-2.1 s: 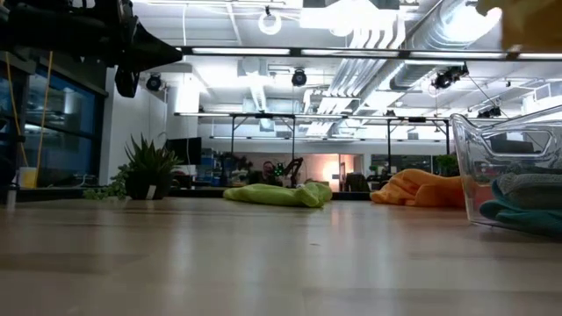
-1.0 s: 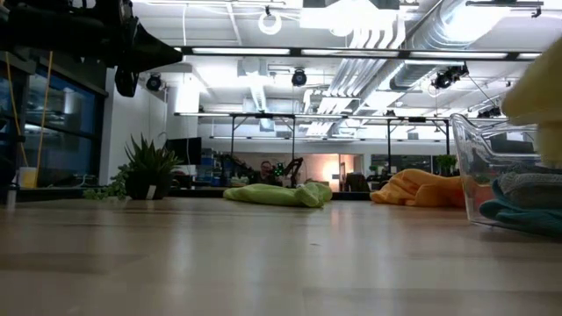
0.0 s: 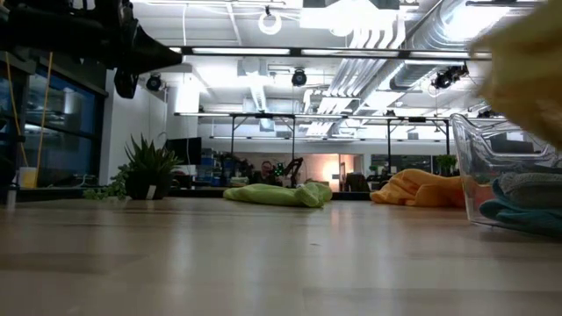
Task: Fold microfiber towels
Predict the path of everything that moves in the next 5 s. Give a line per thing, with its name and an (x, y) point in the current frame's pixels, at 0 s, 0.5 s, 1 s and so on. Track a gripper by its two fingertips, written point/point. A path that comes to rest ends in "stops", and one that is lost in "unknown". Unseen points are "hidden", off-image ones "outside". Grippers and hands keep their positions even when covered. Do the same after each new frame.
yellow microfiber towel: (534, 75) (535, 105) (537, 136) (537, 156) stops
robot's left gripper: (182, 60)/(182, 60) (182, 60)/(182, 60) (182, 60)/(182, 60) (181, 65)/(181, 65) (181, 64)/(181, 64) (185, 47)/(185, 47) outside outside stops
robot's right gripper: outside outside outside outside outside (389, 19)/(397, 58) (336, 14)/(340, 41) (336, 5)/(341, 28) (332, 20)/(340, 43) (301, 150)/(321, 159) (283, 188)/(284, 188)

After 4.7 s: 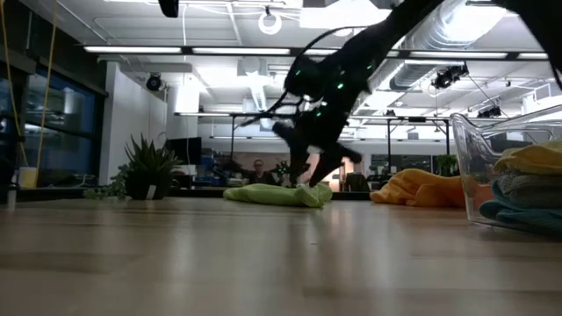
green microfiber towel: (278, 195) (277, 195) (256, 198) (236, 202) (216, 205) (216, 205) (216, 205) (218, 203) (220, 193) (229, 163) (253, 141)
robot's left gripper: outside outside outside (198, 9)/(198, 9) (195, 130)/(196, 128) (189, 175)/(190, 170) (185, 198)/(184, 198) (185, 205)/(185, 204) (219, 126)/(219, 125) (234, 74)/(234, 74) (235, 71)/(235, 71)
robot's right gripper: (293, 180)/(310, 185) (276, 204)/(276, 205) (228, 207)/(228, 207) (308, 126)/(308, 126) (351, 97)/(351, 97) (353, 102)/(353, 102) (353, 102)/(353, 102) (353, 102)/(353, 102) (353, 102)/(353, 102) (340, 82)/(341, 82) (327, 101)/(329, 104)

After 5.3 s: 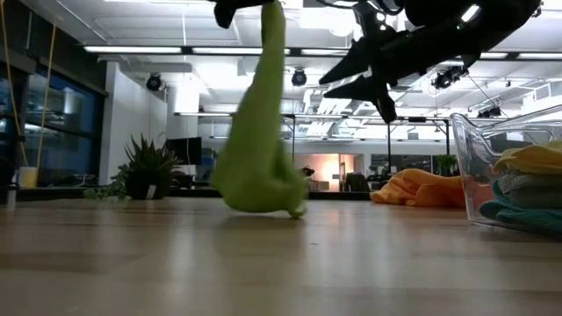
green microfiber towel: (260, 136) (277, 183) (277, 181) (279, 181) (281, 183) (281, 182) (280, 181) (280, 180) (280, 180) (271, 155) (262, 131)
robot's left gripper: (274, 2)/(274, 2) (249, 103)/(249, 103) (258, 90)/(258, 90) (255, 93)/(255, 93) (234, 106)/(234, 106) (232, 101)/(232, 101) (236, 98)/(236, 98) (236, 98)/(236, 98) (236, 98)/(236, 98) (243, 83)/(243, 83) (240, 36)/(240, 36)
robot's right gripper: (320, 84)/(324, 95) (323, 101)/(329, 113) (295, 168)/(298, 170) (318, 204)/(318, 204) (360, 174)/(360, 174) (342, 145)/(342, 145) (321, 175)/(336, 177) (327, 195)/(343, 194) (334, 199)/(341, 198) (332, 158)/(332, 158) (324, 65)/(324, 65)

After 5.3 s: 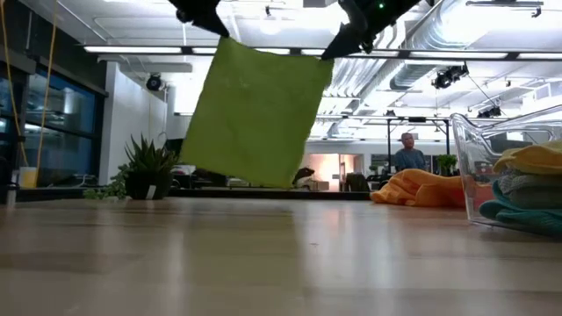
green microfiber towel: (256, 116) (267, 130) (277, 145) (283, 141) (286, 139) (287, 162) (285, 176) (278, 180) (274, 184) (276, 193) (278, 199)
robot's left gripper: (228, 36)/(228, 36) (239, 78)/(239, 78) (231, 71)/(231, 71) (244, 67)/(244, 67) (244, 53)/(244, 53) (221, 106)/(221, 106) (188, 137)/(188, 137) (190, 144)/(190, 144) (193, 149)/(193, 149) (200, 173)/(200, 173) (196, 174)/(198, 175)
robot's right gripper: (323, 59)/(323, 59) (334, 65)/(334, 65) (344, 93)/(344, 93) (347, 93)/(347, 93) (345, 72)/(345, 72) (363, 128)/(363, 128) (377, 148)/(377, 148) (366, 165)/(366, 165) (355, 165)/(355, 165) (353, 180)/(353, 180) (350, 179)/(351, 179)

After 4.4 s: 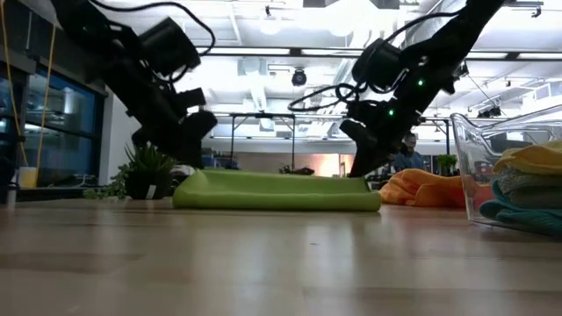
green microfiber towel: (276, 191) (278, 199) (278, 200) (278, 200) (278, 200) (278, 200) (278, 200) (278, 200) (281, 201) (325, 196) (368, 187)
robot's left gripper: (201, 169)/(201, 169) (197, 174)/(198, 174) (202, 160)/(208, 162) (227, 124)/(229, 116) (238, 92)/(236, 80) (220, 96)/(217, 81) (223, 108)/(221, 96) stops
robot's right gripper: (354, 179)/(354, 179) (351, 179)/(351, 179) (339, 163)/(356, 168) (356, 175)/(384, 186) (353, 197)/(383, 208) (352, 196)/(382, 207) (346, 197)/(377, 208) (344, 210)/(371, 215) (358, 211)/(362, 212) (391, 188)/(391, 188) (415, 158)/(415, 158)

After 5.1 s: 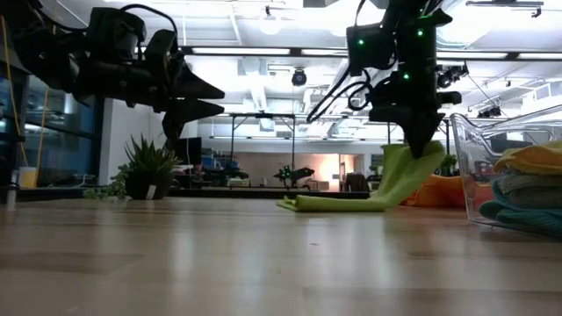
green microfiber towel: (376, 185) (369, 186) (362, 187) (357, 188) (355, 189) (350, 196) (350, 197) (350, 197) (350, 197) (351, 197) (355, 197)
robot's left gripper: (224, 110)/(225, 97) (224, 111)/(226, 99) (218, 129)/(219, 119) (219, 128)/(219, 118) (219, 128)/(219, 118) (219, 128)/(219, 118) (218, 129)/(220, 119) (260, 129)/(259, 127) (322, 167)/(315, 176) (321, 189)/(312, 199) (326, 194)/(319, 205)
robot's right gripper: (419, 157)/(419, 157) (383, 156)/(383, 156) (366, 163)/(366, 163) (362, 168)/(362, 168) (357, 167)/(357, 167) (323, 161)/(339, 168) (342, 157)/(364, 163) (354, 135)/(369, 140) (377, 55)/(391, 72) (376, 58)/(391, 73) (368, 58)/(384, 74)

